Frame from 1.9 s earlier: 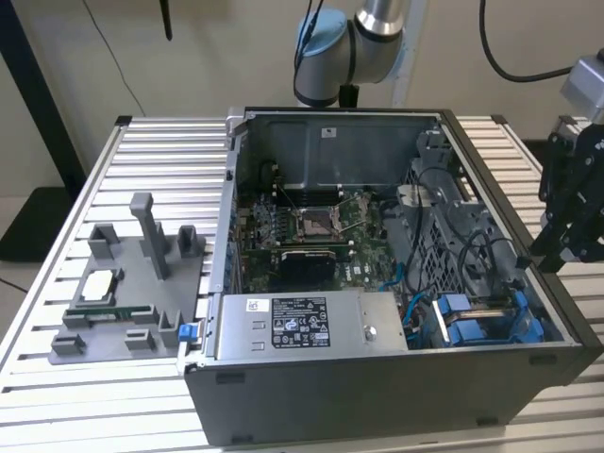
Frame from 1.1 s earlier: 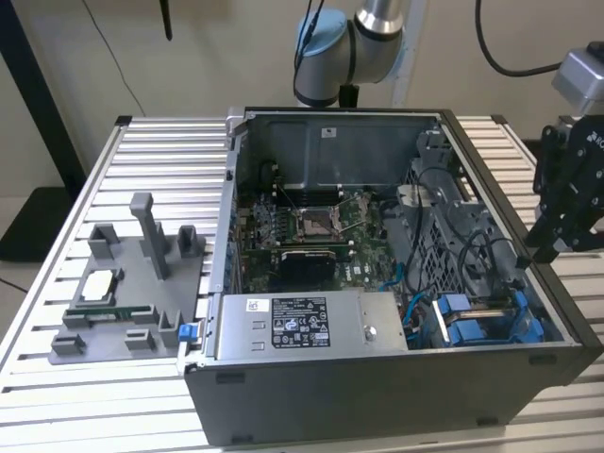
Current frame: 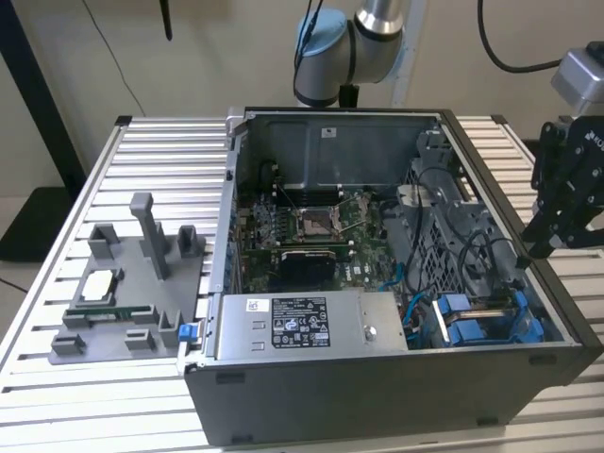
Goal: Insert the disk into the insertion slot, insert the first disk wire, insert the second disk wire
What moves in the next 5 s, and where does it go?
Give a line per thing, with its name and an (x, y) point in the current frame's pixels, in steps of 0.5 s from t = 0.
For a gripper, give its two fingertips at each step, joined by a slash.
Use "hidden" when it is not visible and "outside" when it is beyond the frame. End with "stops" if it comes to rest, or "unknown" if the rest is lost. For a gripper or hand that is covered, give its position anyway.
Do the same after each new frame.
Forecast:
black disk cable with connector: (487, 253) (487, 253) (487, 253) (487, 253) (486, 252) (486, 252) (485, 251) (484, 250) (481, 247) (476, 245) (470, 243)
black Robotiq gripper: (526, 239)/(537, 257) (524, 244)/(534, 261) (522, 251)/(530, 264) (520, 258)/(526, 267) (519, 257)/(525, 266) (518, 257)/(523, 266) (517, 256)/(522, 265) (516, 256)/(521, 264) (511, 252)/(516, 260) (504, 249)/(508, 257) (494, 247)/(498, 256)

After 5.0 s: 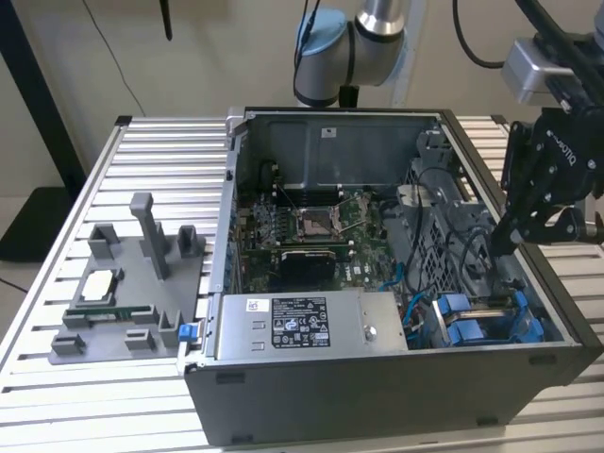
black disk cable with connector: (470, 243) (465, 243) (462, 244) (462, 246) (463, 247) (464, 248) (465, 250) (465, 252) (464, 254) stops
black Robotiq gripper: (494, 247)/(498, 256) (484, 250)/(489, 258) (479, 253)/(484, 261) (480, 258)/(485, 266) (482, 261)/(486, 270) (483, 264)/(488, 272) (484, 267)/(489, 275) (483, 271)/(487, 279) (481, 276)/(486, 284) (481, 281)/(486, 289) (482, 285)/(486, 293)

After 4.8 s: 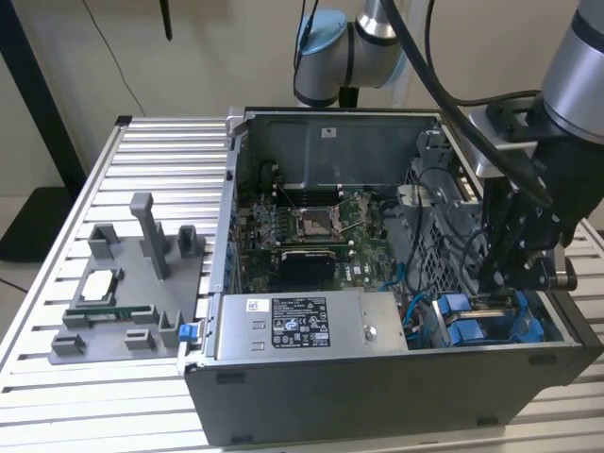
black Robotiq gripper: (481, 284)/(486, 293) (482, 285)/(487, 294) (483, 287)/(487, 295) (483, 288)/(488, 297) (484, 290)/(489, 298) (483, 291)/(488, 299) (482, 291)/(488, 301) (482, 292)/(487, 302) (485, 284)/(491, 295) (489, 273)/(496, 287) (493, 263)/(501, 279)

